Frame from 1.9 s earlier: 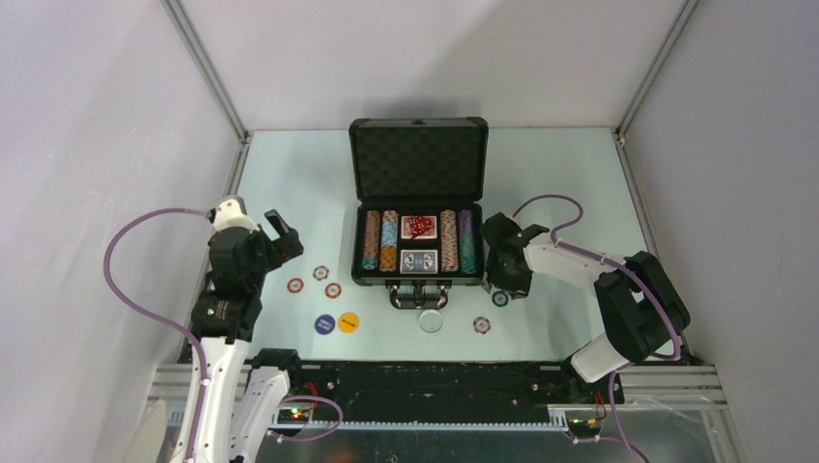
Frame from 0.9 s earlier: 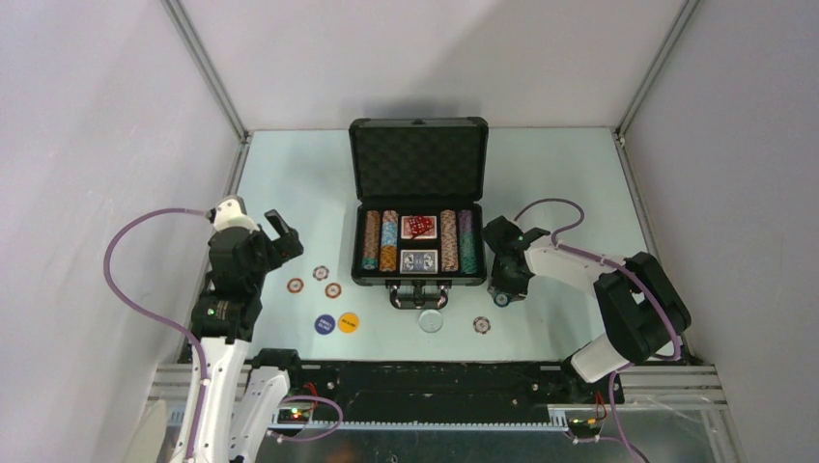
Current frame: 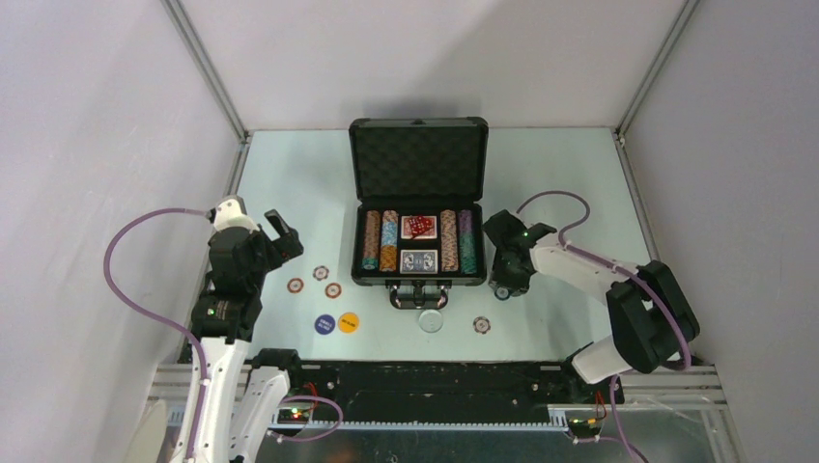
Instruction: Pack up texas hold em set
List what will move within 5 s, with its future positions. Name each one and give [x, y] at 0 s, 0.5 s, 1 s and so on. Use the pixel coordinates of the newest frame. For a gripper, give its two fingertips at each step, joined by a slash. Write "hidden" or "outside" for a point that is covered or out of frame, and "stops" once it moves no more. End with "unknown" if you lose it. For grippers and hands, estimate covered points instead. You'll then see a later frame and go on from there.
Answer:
robot's right gripper: [498, 288]/[511, 291] [511, 280]/[524, 285] stops

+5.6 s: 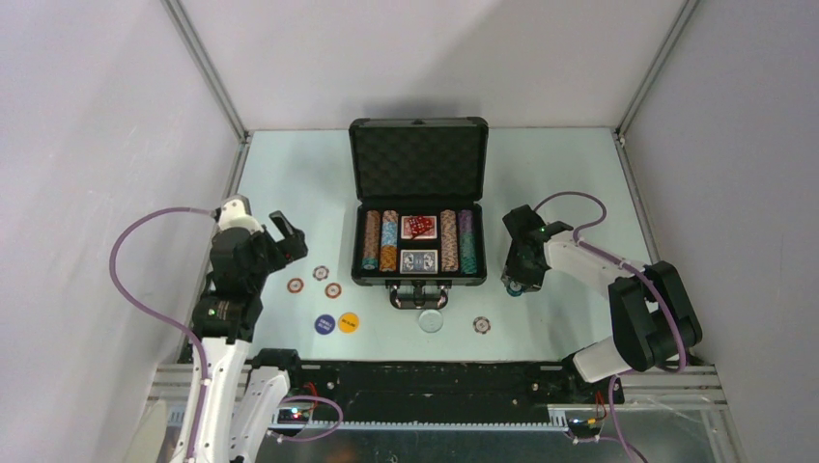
light blue poker chip: [514, 287] [514, 283] [508, 275] [490, 269] [468, 266] [454, 261] [448, 263] [449, 263] stops
robot's left gripper: [265, 247]/[300, 232] [314, 244]/[347, 237] [348, 247]/[376, 238] [385, 253]/[407, 241] [399, 253]/[417, 238] [418, 256]/[431, 240] [431, 262]/[439, 245] [436, 257]/[441, 241] [439, 267]/[443, 252] [442, 264]/[444, 250] [446, 268]/[448, 255]
robot's right gripper: [509, 284]/[523, 289] [506, 281]/[520, 285] [501, 276]/[516, 278] [486, 268]/[501, 268] [462, 266]/[476, 262] [447, 259]/[462, 255] [441, 263]/[456, 258] [443, 266]/[457, 260] [444, 265]/[458, 258] [445, 268]/[458, 261] [447, 274]/[461, 266]

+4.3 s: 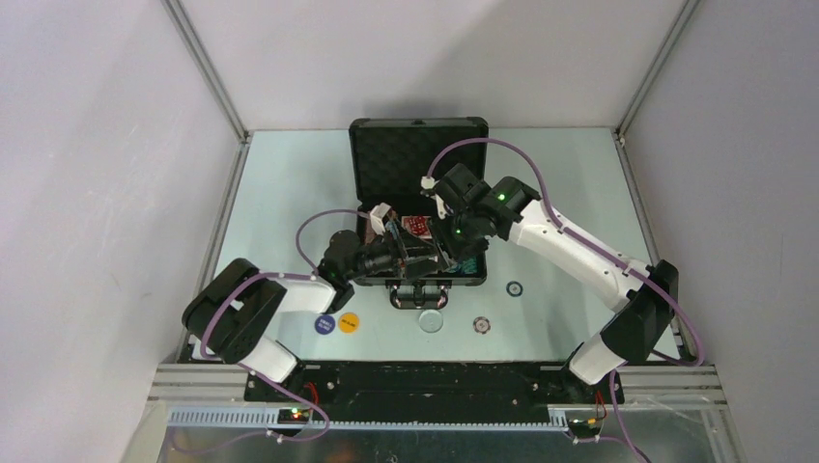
robot's left gripper: [442, 264]/[444, 250] [445, 267]/[447, 254] [447, 269]/[449, 257] [447, 270]/[449, 259] [446, 277]/[447, 266] [446, 277]/[447, 267] [446, 276]/[447, 270] stops
robot's right gripper: [445, 267]/[458, 260] [448, 272]/[461, 265] [446, 276]/[458, 268] [446, 278]/[458, 269] [445, 283]/[456, 272] stops

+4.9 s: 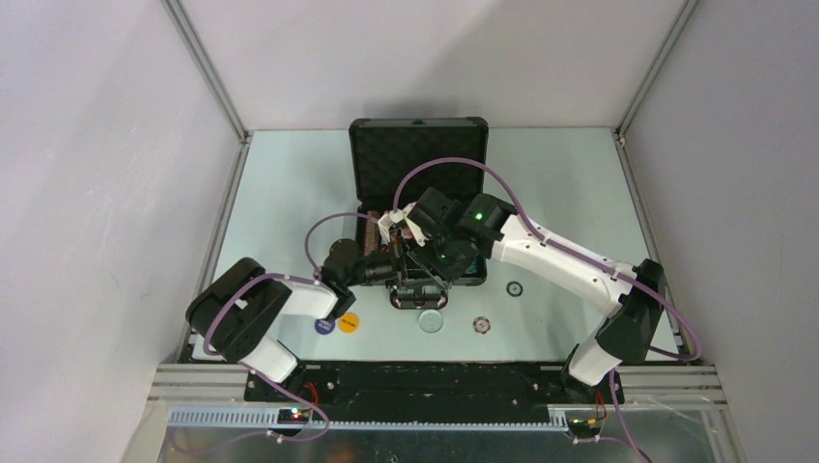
light blue poker chip: [447, 280] [447, 280] [447, 280] [446, 278] [438, 271] [407, 257] [386, 253] [370, 256] [369, 259] stops
robot's left gripper: [446, 274]/[446, 274] [446, 274]/[446, 274] [447, 275]/[447, 275] [447, 274]/[447, 274] [445, 262]/[445, 262] [413, 251]/[413, 251] [379, 239]/[379, 239] [357, 253]/[357, 253] [363, 263]/[363, 263] [369, 260]/[369, 260] [369, 267]/[369, 267]
robot's right gripper: [441, 283]/[451, 272] [436, 285]/[452, 267] [426, 275]/[449, 251] [456, 233]/[483, 223] [473, 251]/[501, 247] [487, 257]/[514, 257] [483, 266]/[508, 266] [480, 269]/[505, 268] stops

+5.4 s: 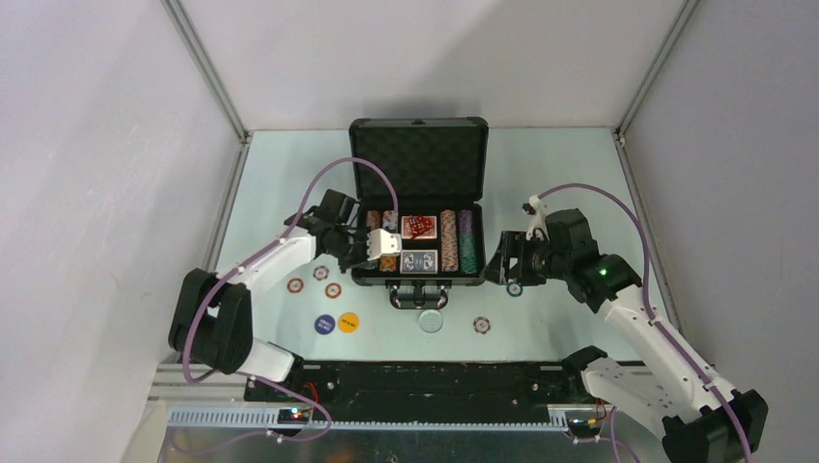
robot's left gripper: [369, 264]/[369, 264] [369, 265]/[369, 265] [370, 260]/[370, 265] [372, 259]/[372, 267] [370, 252]/[371, 263] [371, 238]/[375, 264] [359, 196]/[389, 222] [344, 203]/[381, 218] stops
robot's right gripper: [482, 274]/[506, 274] [482, 276]/[506, 275] [482, 276]/[506, 275] [483, 277]/[506, 277] [483, 277]/[506, 277] [492, 269]/[517, 274] [514, 271]/[541, 284] [507, 282]/[533, 291] [507, 284]/[530, 292] [506, 283]/[521, 287] [507, 285]/[520, 289]

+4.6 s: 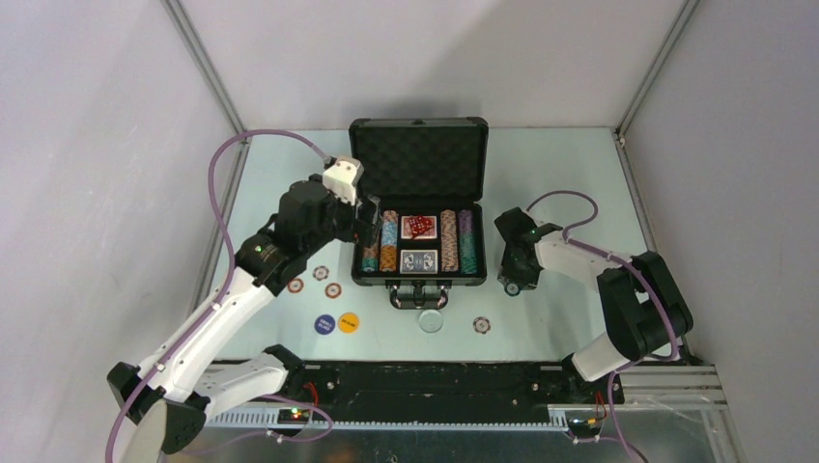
dark green poker chip: [512, 289] [509, 291] [499, 300] [492, 323] stops
robot's left gripper: [345, 204]/[382, 219] [347, 205]/[383, 220] [348, 205]/[383, 220] [348, 206]/[384, 220] [350, 206]/[386, 221] [350, 206]/[386, 221] [351, 207]/[386, 222] [352, 211]/[388, 221] [373, 237]/[404, 242] stops
robot's right gripper: [506, 283]/[520, 287] [507, 284]/[520, 288] [494, 293]/[509, 295] [486, 317]/[501, 318] [480, 321]/[499, 322] [480, 322]/[502, 324] [483, 321]/[498, 323] [484, 319]/[496, 320] [482, 320]/[500, 321] [484, 310]/[508, 313] [491, 303]/[509, 306]

